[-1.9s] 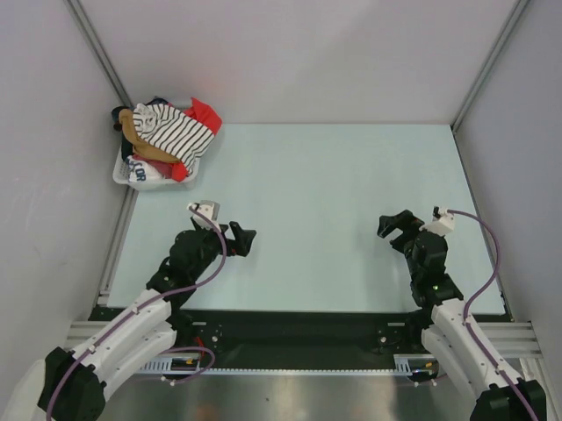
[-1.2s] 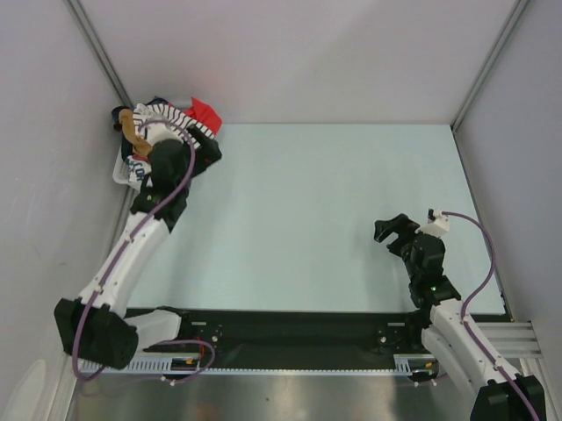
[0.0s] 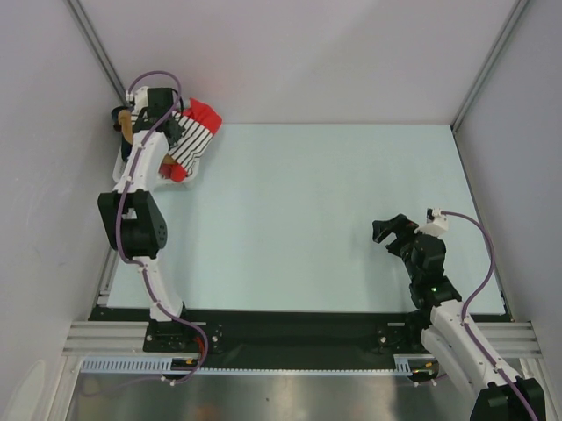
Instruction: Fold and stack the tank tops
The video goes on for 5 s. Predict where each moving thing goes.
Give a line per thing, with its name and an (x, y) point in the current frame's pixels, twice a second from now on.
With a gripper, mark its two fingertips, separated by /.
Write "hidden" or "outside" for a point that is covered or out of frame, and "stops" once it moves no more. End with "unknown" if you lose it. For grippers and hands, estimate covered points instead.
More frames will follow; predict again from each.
black-and-white striped tank top: (176, 136) (172, 133) (211, 182) (274, 210) (308, 227) (310, 233) (310, 233) (310, 233) (310, 233) (317, 165) (300, 197)
robot's left gripper: (170, 137)/(170, 137) (158, 113)/(158, 113) (138, 94)/(138, 94) (290, 172)/(290, 172) (227, 163)/(260, 157) (231, 237)/(258, 235) (258, 245)/(280, 244) (270, 240)/(288, 239) (277, 228)/(277, 228) (228, 166)/(228, 166) (218, 202)/(218, 202)
robot's right gripper: (375, 222)/(397, 232) (374, 222)/(396, 233) (373, 223)/(395, 233) (373, 223)/(395, 233) (337, 238)/(356, 236) (303, 229)/(323, 221) (285, 204)/(298, 200) (297, 207)/(309, 203) (300, 202)/(300, 202) (372, 121)/(372, 121) (381, 200)/(398, 210)

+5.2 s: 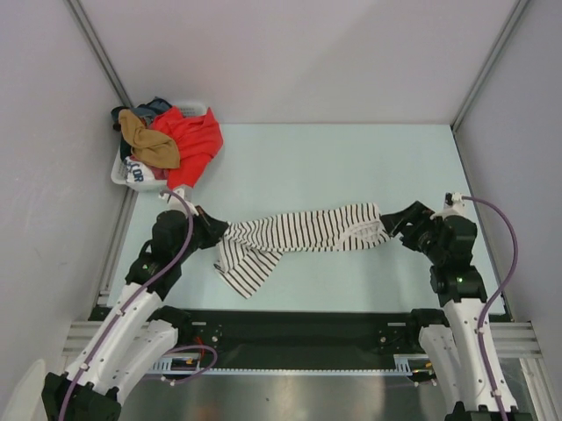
black-and-white striped tank top: (288, 238) (288, 238) (288, 238) (288, 238) (289, 238) (283, 221) (295, 244) (297, 217) (297, 189) (300, 269) (297, 259)
robot's left gripper: (226, 223)/(226, 223) (224, 222)/(224, 222) (224, 223)/(224, 223) (223, 225)/(223, 225) (221, 214)/(221, 214) (184, 184)/(184, 184) (150, 213)/(150, 213) (208, 161)/(208, 161) (145, 178)/(145, 178) (170, 200)/(170, 200) (232, 211)/(232, 211)
robot's right gripper: (382, 217)/(399, 226) (345, 248)/(359, 251) (331, 239)/(343, 241) (336, 240)/(336, 240) (347, 201)/(347, 201) (370, 173)/(370, 173) (416, 203)/(416, 203) (378, 152)/(378, 152) (409, 169)/(409, 169) (405, 193)/(405, 193) (355, 192)/(355, 192)

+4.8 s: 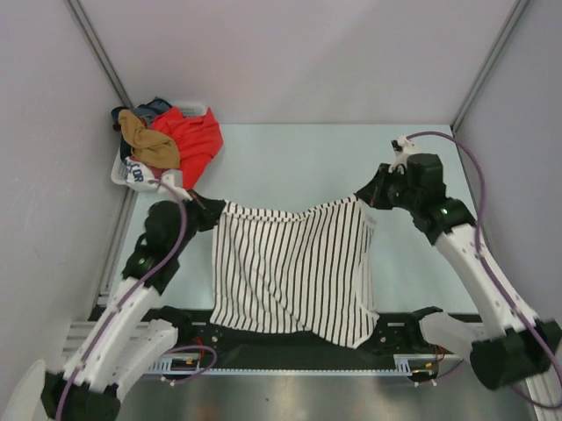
black-and-white striped tank top: (295, 272) (299, 233) (297, 213) (297, 211) (297, 211) (295, 212) (293, 213) stops
robot's left gripper: (223, 201)/(223, 201) (233, 175)/(233, 175) (221, 177)/(243, 164) (216, 227)/(240, 219) (215, 257)/(234, 249) (227, 259)/(227, 259) (218, 257)/(218, 257) (212, 253)/(212, 253) stops
robot's right gripper: (359, 192)/(359, 192) (347, 159)/(349, 160) (351, 174)/(365, 180) (361, 179)/(377, 186) (363, 186)/(372, 191) (375, 175)/(375, 175) (373, 184)/(398, 191) (361, 220)/(385, 233) (340, 236)/(361, 251) (334, 243)/(355, 257) (339, 224)/(356, 241)

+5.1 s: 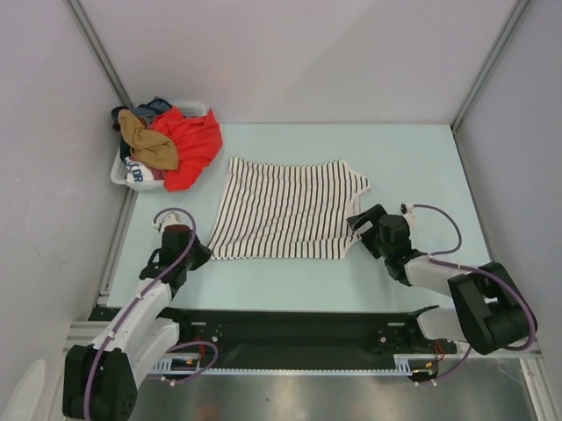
robot's right gripper: (349, 219)/(365, 238) (380, 221)/(395, 241) (361, 219)/(373, 240) (361, 218)/(365, 230) (378, 228)/(378, 228) (386, 233)/(400, 252) (375, 208)/(388, 220) (365, 206)/(376, 213) (355, 193)/(368, 204) (347, 187)/(359, 199) (350, 177)/(360, 190)

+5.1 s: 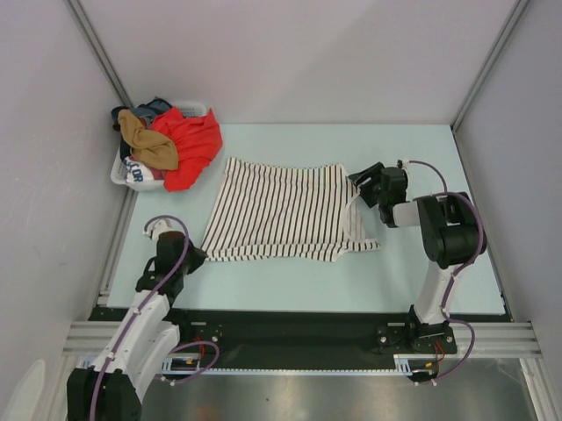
robot's right gripper: (351, 176)/(359, 189) (354, 175)/(361, 190) (376, 173)/(382, 189) (386, 154)/(399, 169) (394, 170)/(400, 176) (386, 193)/(391, 197) (377, 188)/(383, 192) (374, 190)/(384, 195) (365, 187)/(381, 200) (358, 182)/(369, 195) (355, 175)/(362, 189)

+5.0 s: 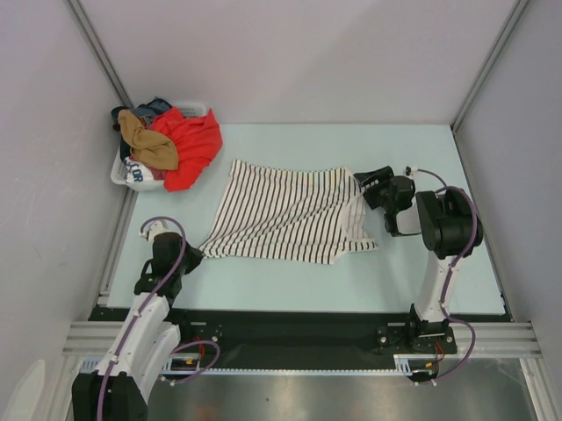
robot's right gripper: (356, 174)/(362, 188) (375, 168)/(379, 182) (381, 161)/(388, 176) (381, 161)/(394, 180) (374, 167)/(387, 185) (366, 172)/(377, 189) (370, 185)/(388, 201) (351, 231)/(366, 240) (338, 252)/(351, 260) (332, 253)/(336, 255) (344, 255)/(344, 255)

